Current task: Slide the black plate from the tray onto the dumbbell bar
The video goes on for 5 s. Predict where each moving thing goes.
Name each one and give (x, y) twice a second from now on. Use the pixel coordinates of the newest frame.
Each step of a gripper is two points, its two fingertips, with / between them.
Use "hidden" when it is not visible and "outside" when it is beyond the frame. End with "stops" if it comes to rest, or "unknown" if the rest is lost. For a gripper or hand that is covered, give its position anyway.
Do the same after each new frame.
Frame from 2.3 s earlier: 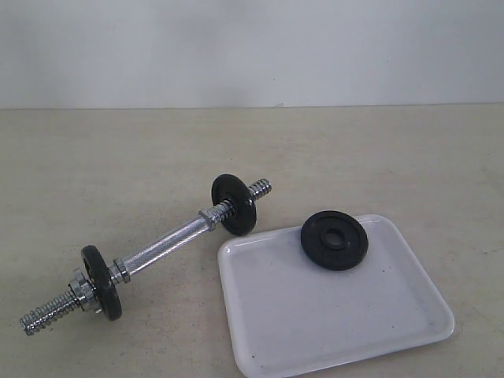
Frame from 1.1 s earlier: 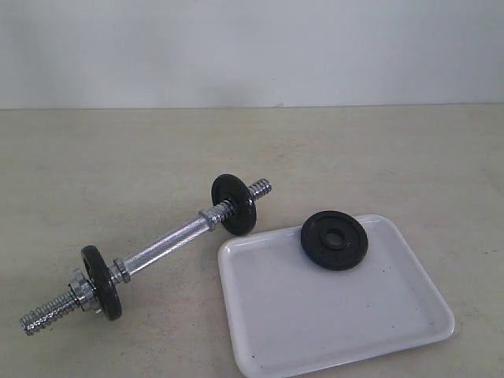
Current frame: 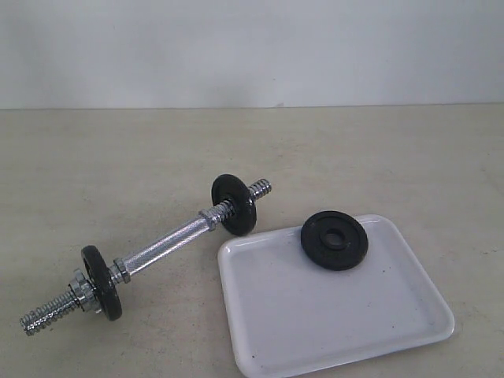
chrome dumbbell bar with plates: (154, 254) (154, 254) (154, 254) (154, 253) (154, 252) (152, 254) (148, 257) (144, 260) (148, 260) (152, 255) (147, 256)
robot's left gripper: outside (38, 203)/(40, 204) (135, 223)/(158, 254) (171, 219)/(195, 251) (173, 230)/(196, 262) (180, 244)/(191, 257) (181, 248)/(191, 259) (176, 257)/(185, 269) (182, 250)/(192, 262) (186, 244)/(196, 255) (185, 195)/(196, 207)
robot's right gripper: outside outside outside outside outside outside outside (497, 245)/(497, 244) stops

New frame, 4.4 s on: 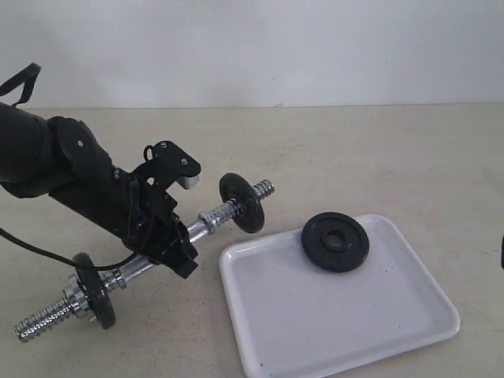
chrome dumbbell bar with plates: (154, 255) (148, 256) (142, 257) (138, 259) (137, 261) stops
robot's left gripper: (186, 246)/(196, 257) (186, 205)/(196, 217) (169, 234)/(178, 248) (166, 244)/(174, 259) (165, 248)/(174, 263) stops
robot's right gripper: (494, 247)/(495, 247) (494, 247)/(495, 247) outside outside (439, 214)/(493, 192) (446, 344)/(481, 335) outside/(490, 353) (455, 287)/(491, 258) (405, 320)/(440, 295) (333, 292)/(400, 246) (310, 274)/(391, 243)

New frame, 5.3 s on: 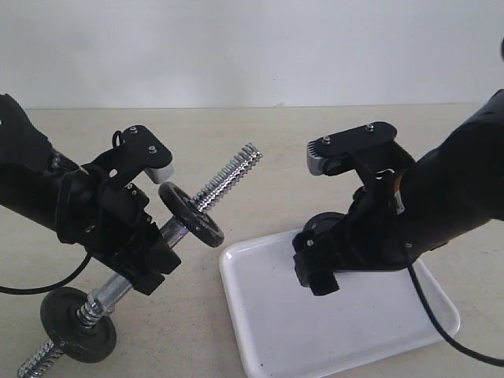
black weight plate: (335, 242) (335, 242) (335, 242) (335, 242) (335, 242) (335, 242) (327, 243) stops
robot's right gripper: (302, 279)/(381, 248) (311, 254)/(380, 217) (318, 267)/(386, 238) (301, 254)/(365, 226) (300, 258)/(364, 233) (301, 262)/(367, 241) (292, 263)/(357, 245) (288, 262)/(354, 245) (296, 269)/(364, 253) (294, 271)/(363, 256) (296, 270)/(355, 257)

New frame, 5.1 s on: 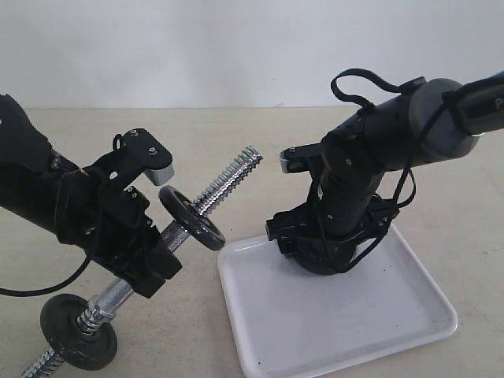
chrome dumbbell bar with plates: (139, 269) (139, 269) (143, 279) (143, 279) (142, 277) (142, 276) (142, 286) (142, 285) (150, 286) (152, 287) (151, 283)
black weight plate: (324, 245) (324, 245) (350, 276) (355, 264) (351, 219) (355, 180) (333, 172) (298, 169) (297, 168) (300, 163) (301, 154)
robot's left gripper: (169, 256)/(178, 270) (169, 256)/(178, 270) (171, 263)/(180, 277) (171, 267)/(180, 280) (173, 258)/(181, 272) (171, 264)/(177, 281) (169, 283)/(172, 301) (169, 282)/(172, 301) (182, 280)/(182, 301) (182, 287)/(181, 309) (178, 270)/(175, 294)
robot's right gripper: (296, 270)/(355, 257) (295, 271)/(354, 258) (311, 287)/(373, 269) (320, 287)/(383, 268) (308, 229)/(376, 214) (306, 185)/(382, 177) (279, 172)/(357, 173) (243, 162)/(320, 172) (240, 160)/(317, 168) (241, 163)/(318, 167) (243, 151)/(322, 157)

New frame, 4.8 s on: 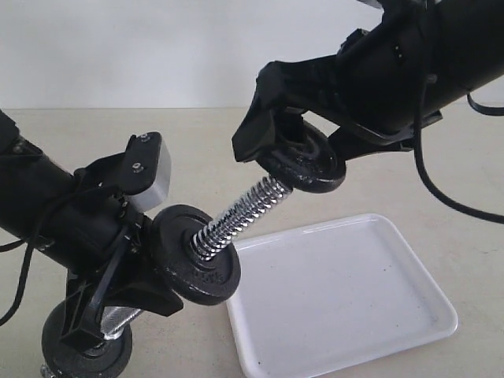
chrome dumbbell bar with plates: (151, 287) (151, 277) (154, 267) (156, 255) (157, 255) (157, 257) (160, 251) (164, 243) (168, 235) (170, 232) (172, 228)
black weight plate: (301, 156) (300, 150) (283, 107) (274, 115) (279, 129) (286, 133) (282, 122) (272, 108) (262, 94) (258, 86) (256, 82)
robot's left gripper: (182, 285)/(180, 308) (177, 271)/(174, 296) (180, 261)/(180, 284) (184, 241)/(188, 262) (184, 243)/(188, 263) (184, 248)/(187, 268) (185, 246)/(189, 266) (185, 245)/(189, 265) (195, 225)/(202, 243) (200, 214)/(208, 231) (199, 212)/(207, 229)
robot's right gripper: (239, 151)/(317, 155) (238, 151)/(318, 158) (212, 98)/(296, 117) (198, 105)/(283, 126) (202, 114)/(286, 129) (215, 128)/(297, 137) (216, 120)/(296, 128) (206, 133)/(285, 143) (199, 98)/(277, 115) (194, 76)/(273, 99) (194, 78)/(273, 99)

